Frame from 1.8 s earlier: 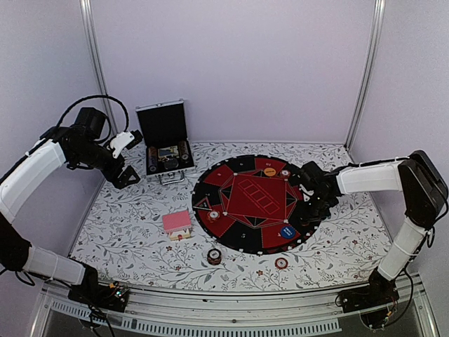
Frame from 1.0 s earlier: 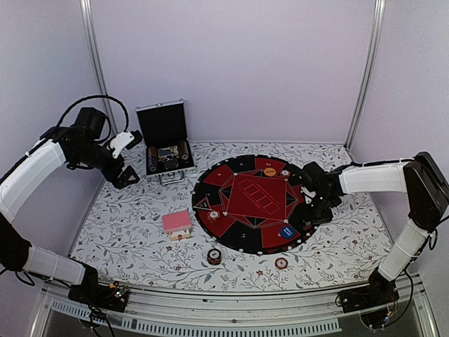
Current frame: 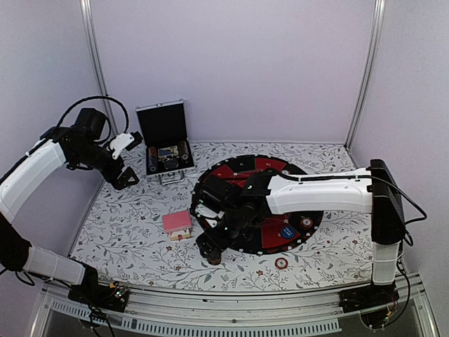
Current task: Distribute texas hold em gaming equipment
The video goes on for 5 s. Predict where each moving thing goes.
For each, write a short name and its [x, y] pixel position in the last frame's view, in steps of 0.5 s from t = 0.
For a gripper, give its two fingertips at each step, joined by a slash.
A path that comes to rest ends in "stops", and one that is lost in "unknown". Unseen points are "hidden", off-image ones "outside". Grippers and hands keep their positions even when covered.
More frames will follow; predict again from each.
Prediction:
robot's right gripper: [204, 253]/[224, 236] [204, 260]/[221, 245] [208, 259]/[220, 246] [208, 258]/[220, 247] [209, 258]/[218, 249] [209, 257]/[218, 249] [208, 249]/[216, 241] [236, 201]/[246, 196] [256, 169]/[265, 166] [257, 179]/[266, 176] [261, 174]/[269, 172]

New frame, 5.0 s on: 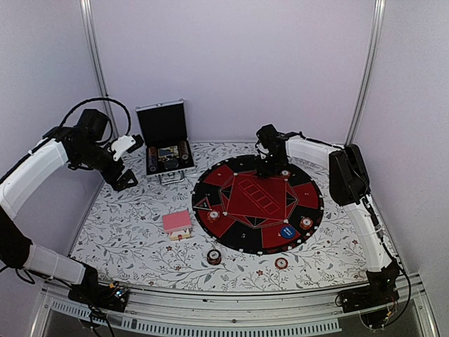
robot's right gripper: [261, 174]/[269, 172] [261, 174]/[270, 171] [256, 170]/[271, 166] [209, 197]/[228, 185] [204, 252]/[222, 235] [206, 259]/[221, 243] [207, 258]/[218, 247] [208, 258]/[217, 249] [208, 258]/[216, 249] [206, 247]/[214, 238] [222, 217]/[231, 210]

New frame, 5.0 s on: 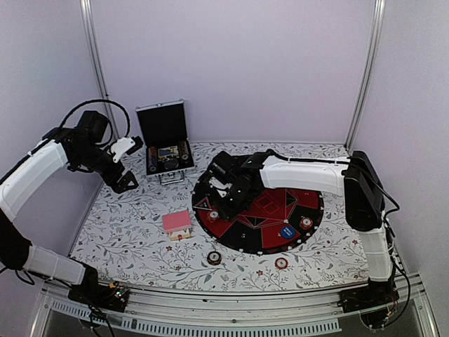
robot's right gripper: [222, 217]/[231, 210] [220, 215]/[229, 209] [220, 221]/[229, 215] [219, 224]/[228, 218] [217, 225]/[230, 216] [210, 215]/[228, 203] [201, 263]/[219, 244] [208, 271]/[225, 252] [208, 267]/[222, 251] [208, 263]/[220, 250] [208, 261]/[218, 250]

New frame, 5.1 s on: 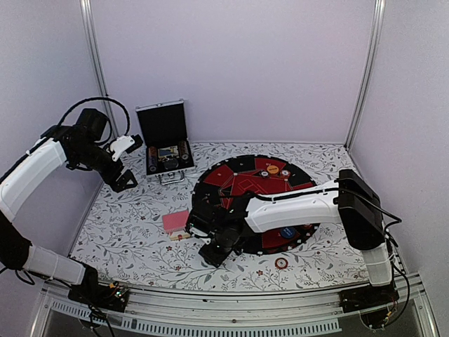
robot's right gripper: [208, 261]/[218, 250] [211, 261]/[219, 252] [208, 260]/[217, 249] [207, 260]/[217, 248] [209, 260]/[219, 248] [210, 259]/[218, 250] [211, 259]/[219, 249] [218, 249]/[227, 240] [266, 235]/[276, 229] [267, 236]/[277, 230] [255, 222]/[272, 213]

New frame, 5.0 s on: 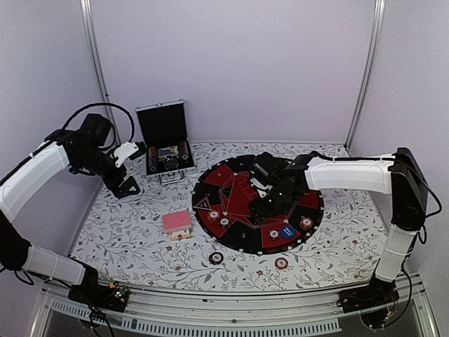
robot's left gripper: [126, 172]/[139, 192] [155, 204]/[162, 225] [163, 207]/[168, 229] [165, 212]/[166, 235] [165, 214]/[165, 237] [167, 216]/[166, 238] [168, 214]/[167, 237] [169, 216]/[168, 236] [169, 217]/[169, 235] [168, 218]/[169, 233] [167, 215]/[168, 231]
robot's right gripper: [253, 219]/[272, 210] [241, 204]/[267, 196] [237, 203]/[264, 198] [238, 204]/[264, 199] [238, 204]/[265, 198] [240, 205]/[266, 200] [239, 207]/[265, 202] [238, 209]/[263, 205] [235, 212]/[258, 211] [224, 213]/[246, 216] [218, 215]/[237, 220]

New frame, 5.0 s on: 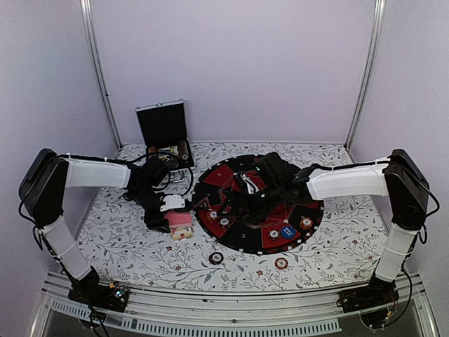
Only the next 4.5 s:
red-backed card deck: [177, 219] [178, 216] [180, 207] [183, 202] [186, 200] stops
robot's left gripper: [168, 215]/[168, 231] [168, 213]/[168, 229] [171, 203]/[173, 218] [174, 199]/[176, 215] [177, 199]/[178, 215] [179, 200]/[180, 217] [181, 189]/[183, 214] [187, 194]/[187, 220] [189, 196]/[188, 217] [189, 199]/[188, 216]
robot's right gripper: [218, 215]/[237, 220] [215, 211]/[232, 219] [209, 208]/[223, 218] [200, 198]/[211, 212] [193, 195]/[201, 208] [190, 198]/[192, 202] [191, 200]/[193, 203] [187, 202]/[189, 205] stops

